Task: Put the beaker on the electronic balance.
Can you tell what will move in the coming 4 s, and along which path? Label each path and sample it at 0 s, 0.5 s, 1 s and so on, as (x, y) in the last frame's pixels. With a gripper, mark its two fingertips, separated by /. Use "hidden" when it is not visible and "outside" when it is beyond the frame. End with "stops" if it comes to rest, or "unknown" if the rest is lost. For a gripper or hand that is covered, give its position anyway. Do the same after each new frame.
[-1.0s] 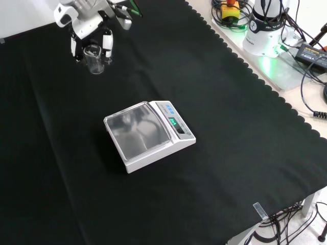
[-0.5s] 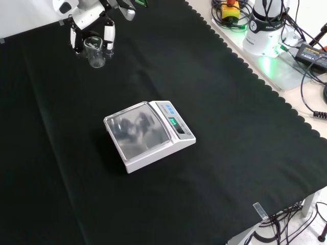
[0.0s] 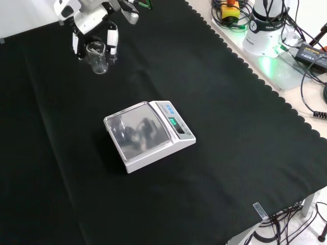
clear glass beaker: (98, 58) (102, 77) (110, 93) (121, 105) (131, 112) (136, 117) (139, 121) (136, 125) (136, 125)
black and white robot gripper: (86, 61)/(111, 60) (90, 82)/(116, 79) (98, 99)/(124, 94) (109, 112)/(134, 106) (120, 120)/(144, 113) (125, 126)/(149, 118) (128, 130)/(151, 122) (124, 133)/(148, 124) (118, 129)/(155, 117)

